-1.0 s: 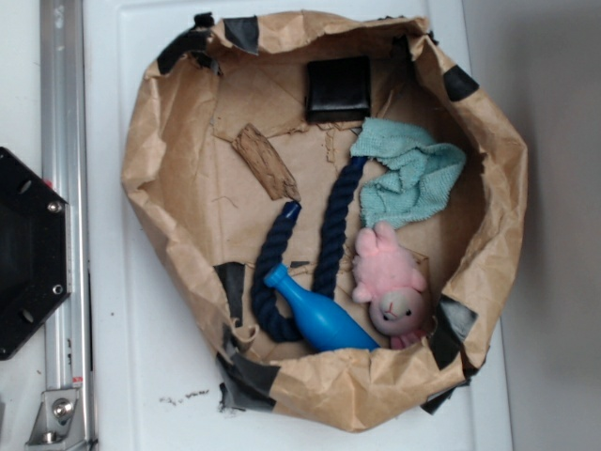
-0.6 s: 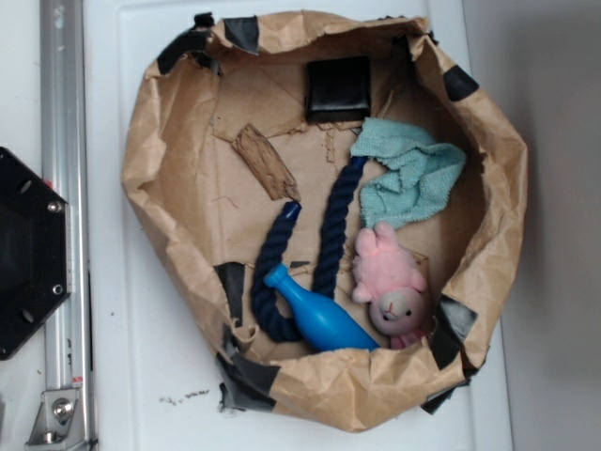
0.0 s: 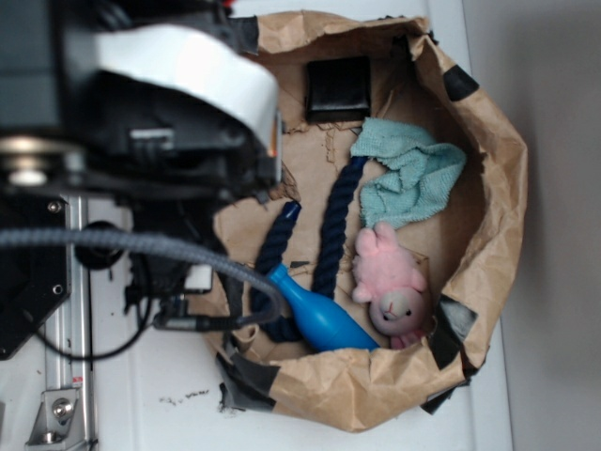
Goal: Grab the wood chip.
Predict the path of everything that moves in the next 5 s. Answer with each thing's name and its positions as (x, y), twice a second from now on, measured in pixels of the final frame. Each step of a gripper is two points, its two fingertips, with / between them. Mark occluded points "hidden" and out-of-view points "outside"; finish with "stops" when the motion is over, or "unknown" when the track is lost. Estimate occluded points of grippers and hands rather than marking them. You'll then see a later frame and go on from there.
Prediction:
brown wood chip: (266, 163) hidden (266, 163) hidden hidden (256, 171) (256, 171) (257, 171) (258, 171) (264, 168) (267, 166)
blue plastic bowling pin: (326, 320) (326, 320) (326, 320) (334, 322) (336, 323) stops
black robot gripper: (195, 237)/(208, 85) (253, 202)/(271, 91) (286, 207)/(310, 111) (285, 219)/(311, 122) (260, 221)/(286, 122) (223, 211)/(251, 110) (221, 209)/(252, 112) (224, 211)/(256, 119) (239, 207)/(270, 116) (250, 194)/(278, 123) (257, 177)/(272, 152)

